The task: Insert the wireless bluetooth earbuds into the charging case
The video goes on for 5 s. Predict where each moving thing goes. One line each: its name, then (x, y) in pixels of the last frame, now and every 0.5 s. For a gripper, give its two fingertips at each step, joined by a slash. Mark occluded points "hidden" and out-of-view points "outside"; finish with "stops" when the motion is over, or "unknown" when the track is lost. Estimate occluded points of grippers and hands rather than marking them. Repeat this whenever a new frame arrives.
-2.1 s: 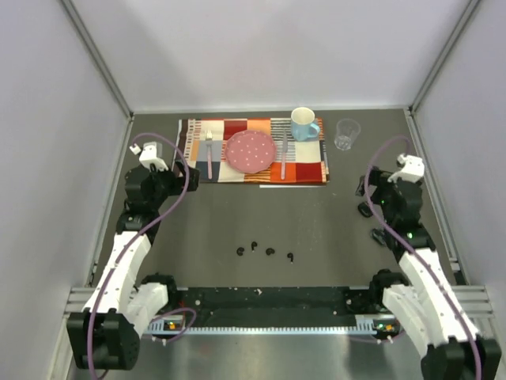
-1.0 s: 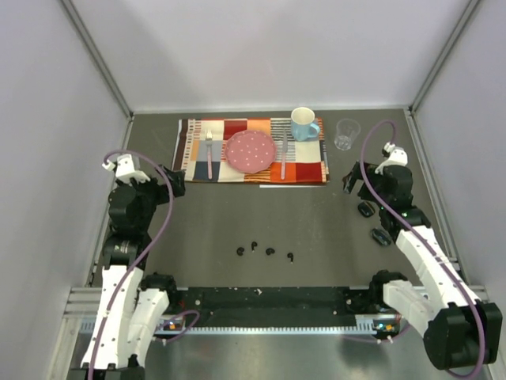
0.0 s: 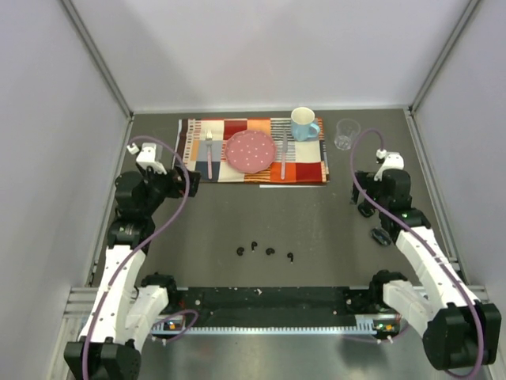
black charging case with gold trim: (365, 210) (365, 210) (365, 210) (365, 210) (365, 210) (365, 210) (362, 209) (361, 209) (361, 208) (359, 208) (354, 206)
robot's left gripper: (176, 171)/(200, 172) (189, 170)/(211, 176) (191, 171)/(213, 177) (192, 171)/(213, 177) (192, 169)/(213, 176) (192, 169)/(213, 176) (192, 169)/(213, 176) (192, 169)/(213, 176) (192, 169)/(213, 176) (192, 169)/(214, 175) (199, 169)/(217, 173)
robot's right gripper: (354, 191)/(382, 192) (355, 205)/(380, 198) (361, 207)/(383, 200) (362, 208)/(379, 202) (357, 212)/(373, 207) (357, 210)/(370, 206) (352, 213)/(368, 210) (354, 213)/(370, 209) (355, 210)/(369, 206) (356, 210)/(366, 208) (349, 209)/(359, 206)

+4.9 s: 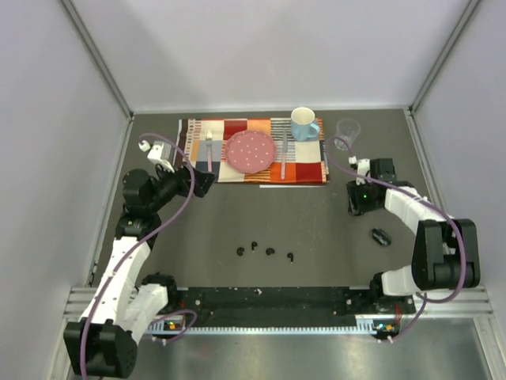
black charging case with gold trim: (356, 207) (342, 199) (337, 193) (329, 193) (320, 196) (318, 198) (315, 204) (309, 200) (306, 198) (306, 196) (267, 177)
robot's left gripper: (197, 170)/(216, 173) (208, 171)/(223, 179) (211, 173)/(226, 178) (202, 175)/(221, 184) (208, 171)/(224, 180) (234, 190)/(246, 205) (265, 190)/(275, 204) (291, 189)/(303, 200) (302, 192)/(311, 199) (306, 196)/(308, 198) (263, 177)/(267, 179)
robot's right gripper: (351, 210)/(361, 208) (336, 200)/(345, 196) (331, 194)/(341, 188) (323, 183)/(334, 177) (312, 201)/(319, 190) (314, 204)/(320, 191) (310, 212)/(314, 197) (302, 207)/(306, 193) (301, 203)/(305, 189) (299, 208)/(309, 180) (298, 178)/(320, 164)

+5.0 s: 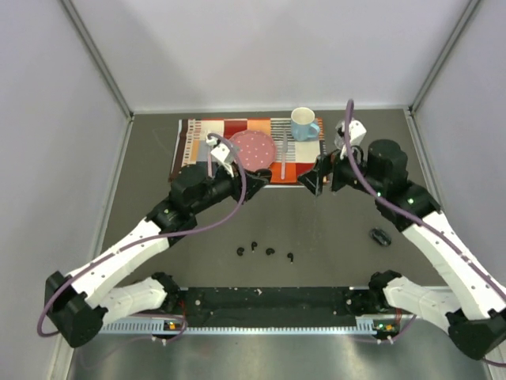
black charging case with gold trim: (263, 175) (259, 177) (262, 175) (270, 177) (273, 178) (276, 178) stops
robot's left gripper: (263, 177)/(266, 179) (257, 178)/(261, 182) (261, 174)/(265, 179) (269, 177)/(272, 182) (271, 177)/(274, 182) (274, 177)/(277, 182) (277, 176)/(280, 181) (277, 174)/(280, 179) (275, 172)/(282, 185) (278, 173)/(283, 181) (278, 171)/(283, 180)
robot's right gripper: (299, 177)/(321, 164) (299, 175)/(315, 181) (295, 170)/(303, 182) (282, 169)/(287, 184) (283, 168)/(287, 185) (279, 167)/(280, 185) (274, 171)/(274, 185) stops

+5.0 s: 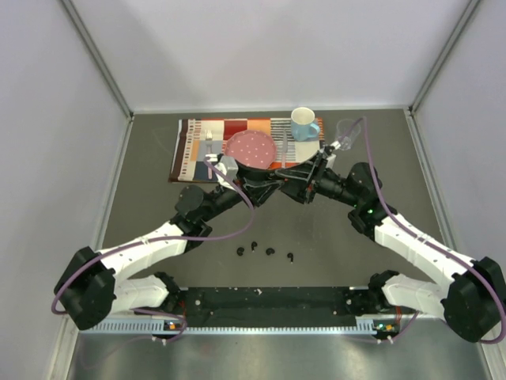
black charging case with gold trim: (276, 176) (276, 176) (275, 176) (264, 186) (265, 194) (268, 198) (266, 197) (265, 198) (262, 193) stops
robot's left gripper: (278, 172)/(283, 179) (278, 171)/(285, 182) (280, 174)/(283, 179) (267, 185)/(270, 189) (268, 195)/(271, 199) (272, 198)/(275, 204) (270, 195)/(272, 201) (269, 198)/(271, 204) (266, 192)/(269, 198) stops
robot's right gripper: (275, 174)/(274, 183) (275, 173)/(274, 182) (276, 173)/(274, 182) (279, 178)/(286, 189) (276, 197)/(290, 198) (271, 202)/(288, 204) (268, 197)/(284, 201) (269, 182)/(280, 189) (275, 192)/(280, 199) (265, 192)/(268, 198) (266, 194)/(267, 196)

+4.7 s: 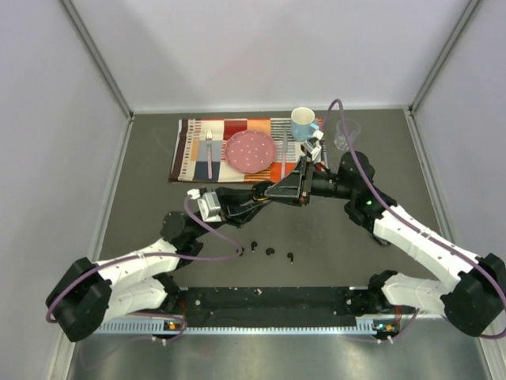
black charging case with gold trim: (263, 192) (263, 191) (258, 193) (248, 197) (239, 204) (236, 209) stops
robot's left gripper: (268, 191)/(271, 197) (269, 191)/(271, 197) (268, 189)/(271, 195) (251, 197)/(255, 202) (244, 204)/(247, 210) (241, 209)/(245, 214) stops
robot's right gripper: (265, 193)/(266, 196) (267, 194)/(268, 195) (267, 191)/(273, 198) (287, 198)/(296, 203) (293, 240)/(303, 241) (290, 248)/(298, 248) (288, 253)/(296, 252) stops

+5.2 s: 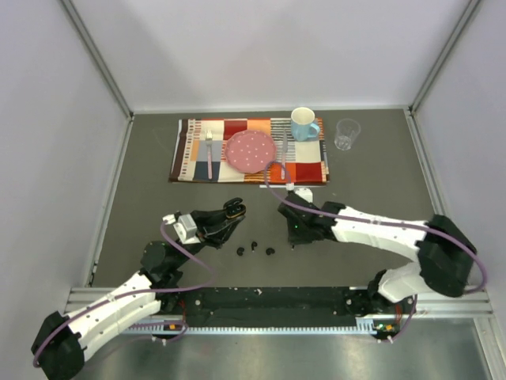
black charging case with gold trim: (235, 209) (243, 209) (248, 207) (248, 207) (248, 207) (248, 206) (248, 205) (247, 204) (246, 203) (245, 203) (242, 202)
black stemmed earbud: (293, 245) (297, 199) (268, 193) (261, 197) (255, 200) (252, 203) (251, 204) (251, 205) hidden (247, 206) (245, 205)
robot's left gripper: (240, 208)/(243, 214) (247, 211)/(251, 216) (252, 209)/(255, 215) (253, 209)/(256, 214) (253, 208)/(256, 214) (253, 208)/(256, 213) (252, 206)/(255, 212) (251, 205)/(254, 210) (251, 205)/(254, 211) (250, 205)/(253, 210) (246, 202)/(249, 208)
robot's right gripper: (291, 240)/(294, 240) (297, 194)/(300, 194) (267, 190)/(270, 188) (257, 195)/(260, 193) (255, 197)/(258, 194) (253, 199)/(256, 197) (253, 200)/(256, 198) (252, 202)/(255, 199) (244, 207)/(255, 198) (253, 197)/(278, 181) (279, 179)/(303, 178)

